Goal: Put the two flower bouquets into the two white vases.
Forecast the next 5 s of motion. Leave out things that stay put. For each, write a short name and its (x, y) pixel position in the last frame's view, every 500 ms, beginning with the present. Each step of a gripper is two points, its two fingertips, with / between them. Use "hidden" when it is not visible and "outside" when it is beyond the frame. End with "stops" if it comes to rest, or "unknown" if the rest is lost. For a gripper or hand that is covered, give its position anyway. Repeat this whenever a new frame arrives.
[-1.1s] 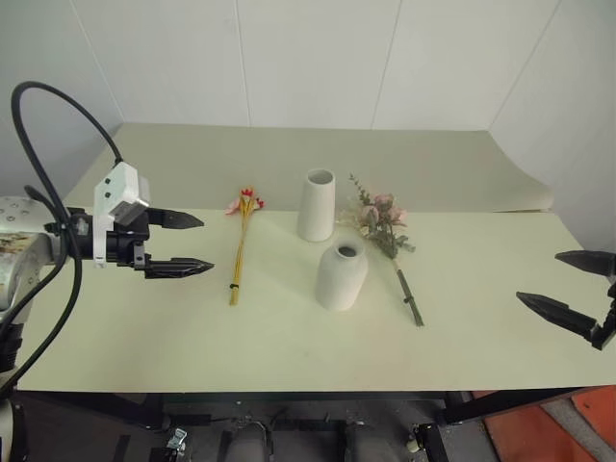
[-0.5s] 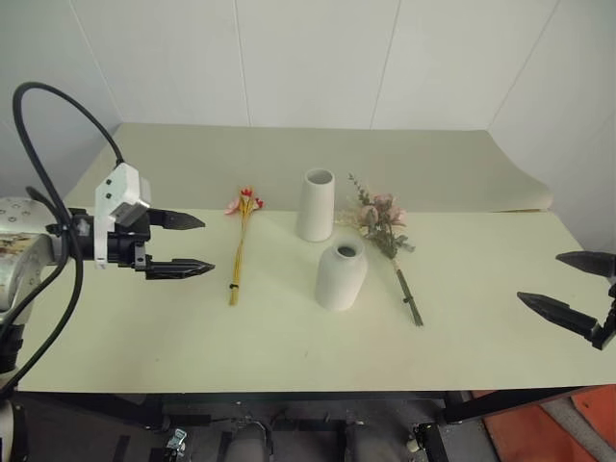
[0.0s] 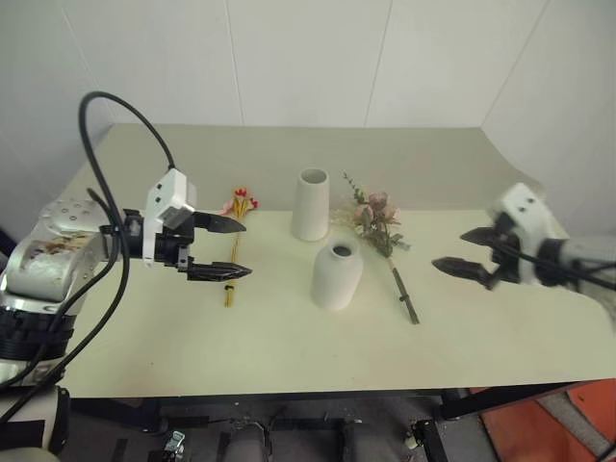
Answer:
pink rose bouquet: (380, 235) (390, 183) (403, 118) (416, 53) (351, 45) (340, 51) (330, 63) (312, 96) (303, 105) (295, 112) (298, 112)
yellow wheat bouquet with red flowers: (237, 240) (235, 239) (232, 239) (230, 239) (232, 239) (230, 239) (230, 239) (232, 239) (232, 239) (232, 239) (230, 209)
left gripper: (246, 229)/(253, 271) (248, 231)/(254, 274) (246, 231)/(252, 274) (244, 231)/(249, 273) (236, 237)/(243, 278) (229, 240)/(238, 281) (228, 239)/(236, 282) (229, 234)/(238, 275) (222, 239)/(244, 261) (214, 244)/(253, 245) (215, 219)/(245, 220)
right gripper: (459, 237)/(431, 263) (434, 197)/(413, 210) (425, 143)/(411, 151) (416, 89)/(409, 92) (339, 69)/(331, 67) (325, 84)/(317, 83) (315, 96)/(303, 95) (327, 134)/(295, 143) (392, 157)/(356, 176) (465, 174)/(426, 203) (484, 200)/(446, 234)

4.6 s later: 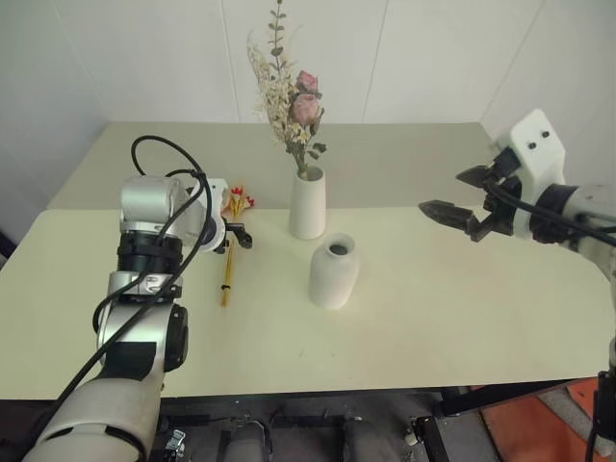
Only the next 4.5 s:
pink rose bouquet: (295, 112) (299, 112) (303, 112) (308, 112) stops
yellow wheat bouquet with red flowers: (232, 239) (229, 202) (226, 164) (234, 128) (285, 91) (326, 88) (351, 101) (352, 120) (343, 152) (335, 183)
left gripper: (211, 243)/(249, 244) (217, 214)/(244, 215) (222, 185)/(238, 186) (238, 154)/(245, 156) (295, 117)/(300, 121) (334, 117)/(340, 121) (356, 146)/(361, 150) (329, 161)/(335, 171) (255, 167)/(262, 192) (180, 173)/(190, 213)
right gripper: (455, 176)/(418, 205) (491, 206)/(453, 241) (527, 236)/(489, 277) (560, 260)/(522, 306) (584, 260)/(541, 304) (603, 269)/(551, 313) (608, 268)/(554, 311) (606, 263)/(553, 304) (595, 255)/(547, 296) (584, 247)/(541, 287)

